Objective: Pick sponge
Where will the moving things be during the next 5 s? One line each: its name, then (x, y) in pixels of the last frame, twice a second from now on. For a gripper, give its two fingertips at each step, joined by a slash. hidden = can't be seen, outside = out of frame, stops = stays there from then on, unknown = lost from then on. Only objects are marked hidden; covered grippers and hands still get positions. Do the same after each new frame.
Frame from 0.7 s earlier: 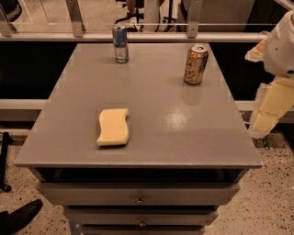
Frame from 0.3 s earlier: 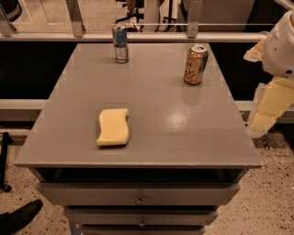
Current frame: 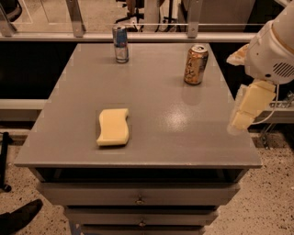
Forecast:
yellow sponge: (113, 128) (113, 128) (113, 128) (113, 128) (113, 128) (113, 128) (113, 128) (116, 129) (123, 127) (132, 117) (140, 117)
robot gripper: (227, 61)/(233, 132) (188, 64)/(194, 128) (156, 68)/(163, 127) (131, 76)/(140, 130) (115, 87)/(125, 138) (111, 97)/(120, 141) (107, 107)/(115, 145) (109, 111)/(115, 138) (115, 111)/(119, 129) (125, 99)/(128, 114) (131, 95)/(134, 102)

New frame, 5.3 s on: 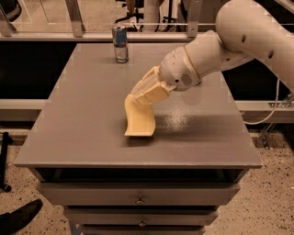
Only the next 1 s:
yellow sponge: (140, 115) (142, 109) (145, 90)
robot gripper: (132, 94)/(135, 100) (134, 87)/(137, 94) (142, 67)/(144, 74)

